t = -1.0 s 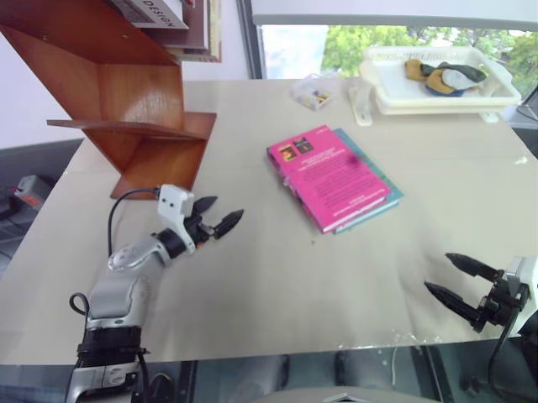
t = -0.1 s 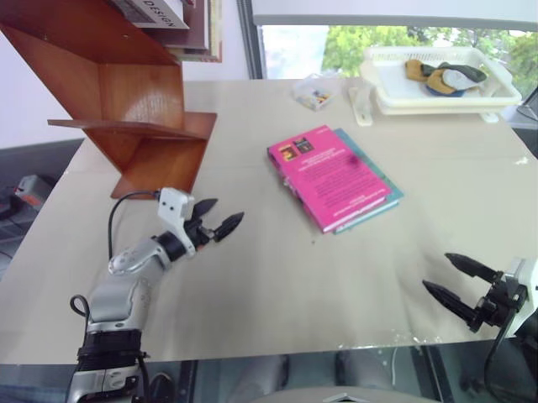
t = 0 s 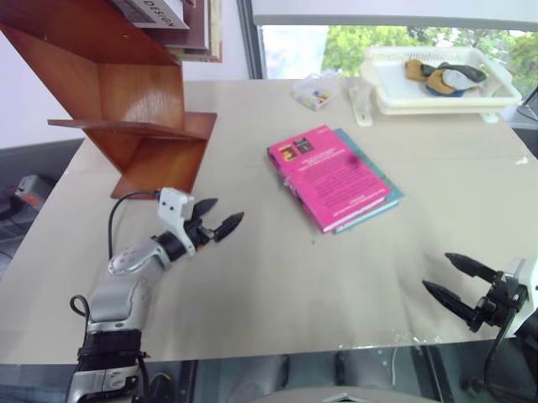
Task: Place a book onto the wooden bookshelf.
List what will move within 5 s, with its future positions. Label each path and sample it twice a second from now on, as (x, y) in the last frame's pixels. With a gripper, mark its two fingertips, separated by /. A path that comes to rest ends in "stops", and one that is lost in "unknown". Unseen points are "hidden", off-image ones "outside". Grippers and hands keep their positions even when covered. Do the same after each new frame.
pink hardcover book: (329, 177) (329, 177) (329, 177) (329, 177) (331, 177) (333, 175) (329, 176) (335, 137) (349, 113) (336, 143) (240, 107)
left gripper: (218, 199)/(245, 212) (226, 205)/(249, 215) (256, 204)/(274, 208) (301, 191)/(310, 181) (316, 193)/(324, 178) (314, 190)/(319, 181) (307, 193)/(312, 186) (316, 166)/(323, 166) (306, 131)/(311, 145) (309, 122)/(303, 138) (220, 86)/(214, 109)
right gripper: (444, 254)/(422, 280) (443, 248)/(421, 275) (441, 240)/(419, 268) (430, 228)/(406, 265) (435, 235)/(409, 271) (436, 234)/(409, 270) (436, 228)/(409, 266) (453, 217)/(432, 253) (477, 173)/(498, 201) (444, 160)/(467, 179) (462, 146)/(485, 161)

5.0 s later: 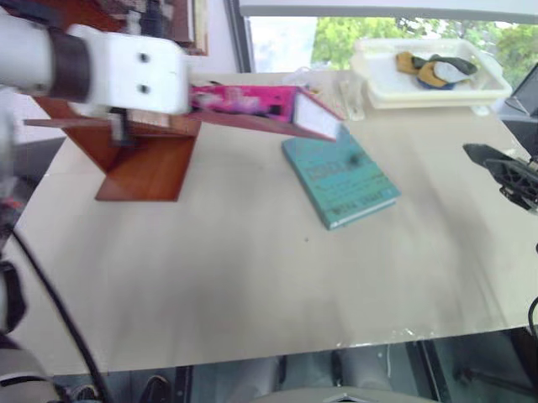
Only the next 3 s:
pink hardcover book: (240, 107) (126, 102) (105, 97) (96, 104) (95, 109) (97, 111) (99, 113)
left gripper: (220, 86)/(214, 109) (109, 80)/(101, 105) (91, 76)/(84, 99) (80, 85)/(72, 108) (78, 90)/(72, 118) (79, 88)/(87, 127) (80, 85)/(103, 136)
right gripper: (462, 146)/(485, 161) (465, 139)/(493, 159) (462, 137)/(493, 160) (470, 138)/(499, 163) (473, 142)/(500, 167) (470, 144)/(497, 173) (466, 147)/(493, 179)

